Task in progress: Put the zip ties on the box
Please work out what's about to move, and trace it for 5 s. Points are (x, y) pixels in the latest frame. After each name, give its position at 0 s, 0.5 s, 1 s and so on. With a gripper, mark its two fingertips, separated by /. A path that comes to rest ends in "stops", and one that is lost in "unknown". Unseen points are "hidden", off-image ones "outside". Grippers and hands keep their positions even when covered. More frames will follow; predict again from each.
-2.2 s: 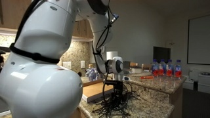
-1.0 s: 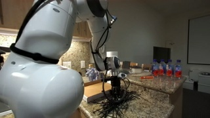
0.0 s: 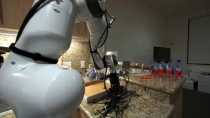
bundle of black zip ties: (116, 97) (115, 90) (113, 84) (110, 81) (104, 79) (100, 78) (97, 79) (94, 82) (95, 86) stops
gripper: (119, 101)/(117, 101) (118, 91)/(117, 91) (116, 83)/(115, 83) (113, 80)/(112, 80) (107, 75)/(105, 75) (100, 74)/(99, 74) (94, 82)/(93, 81) (94, 83)/(93, 83) (91, 89)/(90, 86) (93, 83)/(92, 79) (94, 81)/(92, 77)

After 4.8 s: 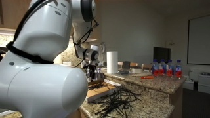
gripper: (92, 81)/(90, 77) (101, 80)/(98, 78) (118, 82)/(112, 81) (127, 88)/(120, 87) (130, 95)/(122, 93) (124, 100)/(115, 97) (121, 102)/(113, 99) (120, 102)/(111, 99) (118, 102)/(114, 101) (118, 102)/(114, 101) (119, 101)/(110, 98)

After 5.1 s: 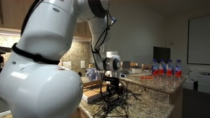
gripper: (119, 100)/(110, 98) (118, 100)/(109, 97) (116, 103)/(108, 100) (115, 104)/(108, 101) (113, 103)/(109, 102) (112, 103)/(111, 103) (112, 102)/(111, 102) (112, 101)/(110, 100) (112, 101)/(111, 101) (114, 101)/(110, 100) (115, 104)/(110, 102)

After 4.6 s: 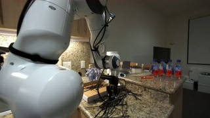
bundle of black zip ties: (110, 103) (110, 103) (110, 103) (109, 100) (109, 94) (107, 88) (104, 79) (99, 73) (96, 80) (97, 85) (98, 87)
gripper: (115, 101)/(110, 100) (114, 104)/(110, 102) (112, 102)/(111, 102) (112, 102)/(111, 101) (113, 91)/(112, 91) (110, 84)/(109, 84) (108, 75)/(107, 75) (101, 70)/(100, 70) (99, 77)/(99, 77) (98, 74)/(95, 74) (100, 71)/(95, 71)

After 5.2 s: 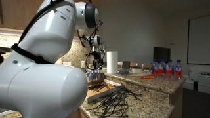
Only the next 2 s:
gripper: (101, 70)/(96, 70) (101, 73)/(96, 72) (106, 78)/(100, 76) (106, 83)/(97, 81) (106, 83)/(97, 81)

